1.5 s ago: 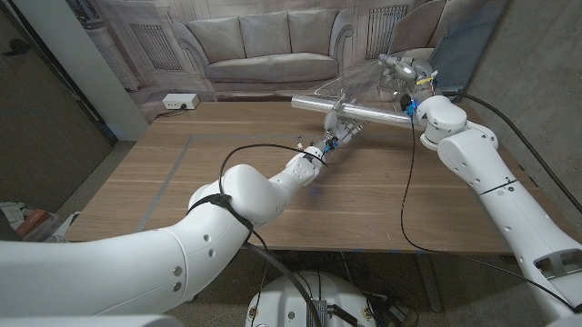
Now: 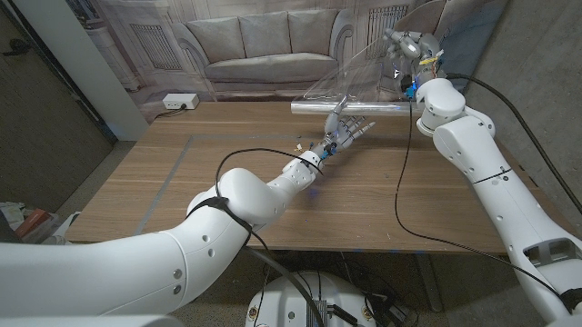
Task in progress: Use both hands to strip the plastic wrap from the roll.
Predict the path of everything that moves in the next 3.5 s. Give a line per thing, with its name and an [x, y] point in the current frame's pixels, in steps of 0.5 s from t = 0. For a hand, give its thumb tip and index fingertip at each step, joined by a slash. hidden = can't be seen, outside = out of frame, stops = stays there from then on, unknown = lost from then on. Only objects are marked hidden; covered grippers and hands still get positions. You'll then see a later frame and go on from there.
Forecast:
roll of clear plastic wrap: [356, 108] [355, 107] [354, 106] [351, 106] [350, 111] [349, 116] stops
left robot hand: [346, 97]/[364, 118] [345, 97]/[365, 118] [344, 97]/[363, 118] [341, 97]/[360, 115] [340, 97]/[357, 107] [339, 96]/[354, 100] stops
right robot hand: [387, 30]/[385, 37] [387, 24]/[386, 31] [387, 19]/[385, 26] [387, 12]/[385, 20] [389, 6]/[384, 17] [392, 0]/[384, 14] [396, 0]/[384, 11] [397, 0]/[387, 7]

